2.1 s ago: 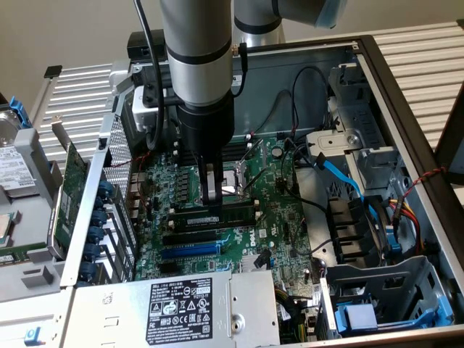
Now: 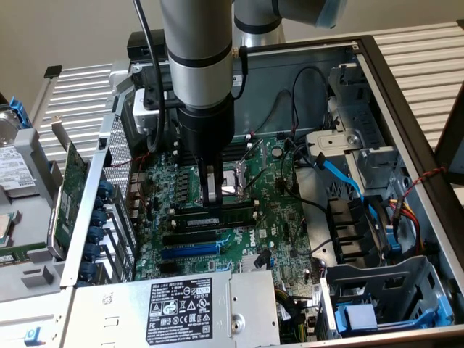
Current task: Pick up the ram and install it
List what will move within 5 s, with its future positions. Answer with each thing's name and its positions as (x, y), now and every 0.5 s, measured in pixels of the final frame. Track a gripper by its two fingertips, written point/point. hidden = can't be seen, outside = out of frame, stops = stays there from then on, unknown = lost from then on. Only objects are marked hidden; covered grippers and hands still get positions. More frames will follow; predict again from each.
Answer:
black two-finger gripper: (215, 215)/(215, 211) (214, 212)/(214, 208) (213, 204)/(213, 201) stops

